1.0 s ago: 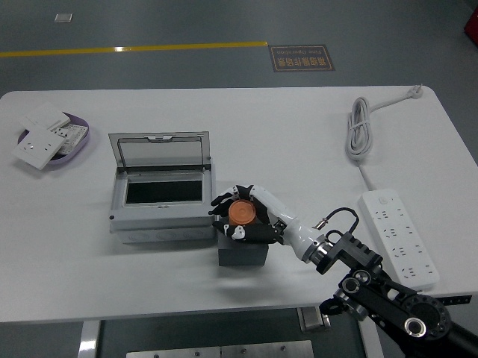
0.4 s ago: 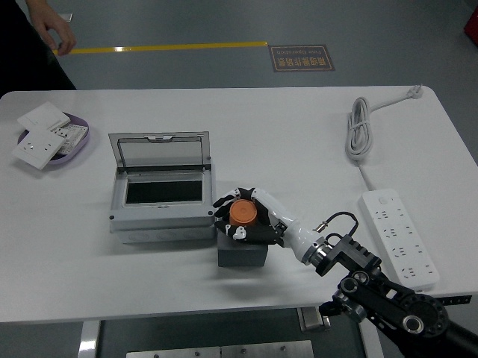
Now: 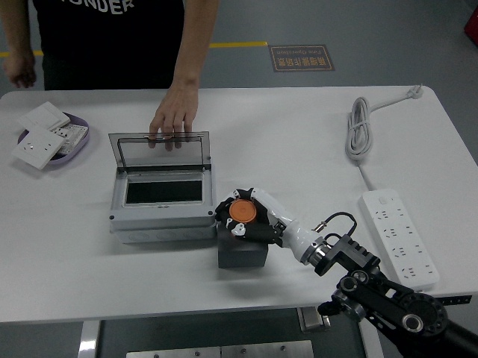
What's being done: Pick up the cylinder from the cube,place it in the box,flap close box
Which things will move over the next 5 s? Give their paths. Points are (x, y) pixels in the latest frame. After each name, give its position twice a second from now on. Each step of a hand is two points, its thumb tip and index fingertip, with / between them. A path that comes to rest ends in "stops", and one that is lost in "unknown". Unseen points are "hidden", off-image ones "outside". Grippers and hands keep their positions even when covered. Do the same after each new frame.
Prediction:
orange cylinder: (243, 214) (232, 196) (175, 182) (176, 189) (180, 188) (162, 190) (158, 191) (167, 192) (185, 192) stops
transparent hinged box lid: (161, 151) (161, 151) (162, 152) (162, 152) (162, 152) (162, 152) (162, 152) (162, 152) (162, 152) (161, 155) (161, 163)
white and black robot hand: (223, 221)/(216, 211) (208, 198)/(202, 188) (150, 192)/(142, 186) (154, 204)/(144, 183) (167, 200)/(156, 180) (155, 197)/(144, 167) (145, 171)/(134, 137) (162, 119)/(154, 84) (173, 135)/(169, 103) (174, 158)/(169, 127) (175, 173)/(169, 142)
human hand on the left: (32, 79)/(27, 87) (110, 81)/(103, 87) (100, 64)/(98, 73) (100, 69)/(99, 75) (101, 68)/(100, 74) (101, 67)/(101, 74) (115, 109)/(125, 108) (127, 186)/(149, 175) (65, 138)/(63, 145) (88, 33)/(87, 37) outside
human hand on the right: (152, 146)/(169, 150) (151, 163)/(171, 163) stops

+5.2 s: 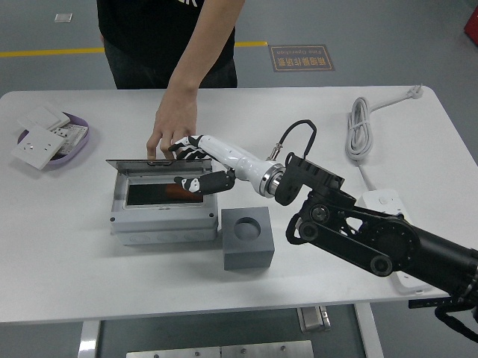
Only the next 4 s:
transparent hinged box lid: (161, 166) (162, 180) (164, 189) stops
white and black robot hand: (175, 179)/(169, 148) (174, 192)/(162, 161) (180, 183)/(170, 154) (233, 145)/(232, 121) (292, 106)/(295, 84) (311, 94)/(314, 73) (311, 89)/(312, 71) (313, 72)/(307, 63) (318, 51)/(301, 55)
human hand on the right: (151, 160)/(170, 160) (151, 164)/(167, 160) (107, 118)/(118, 120) outside outside outside outside outside outside

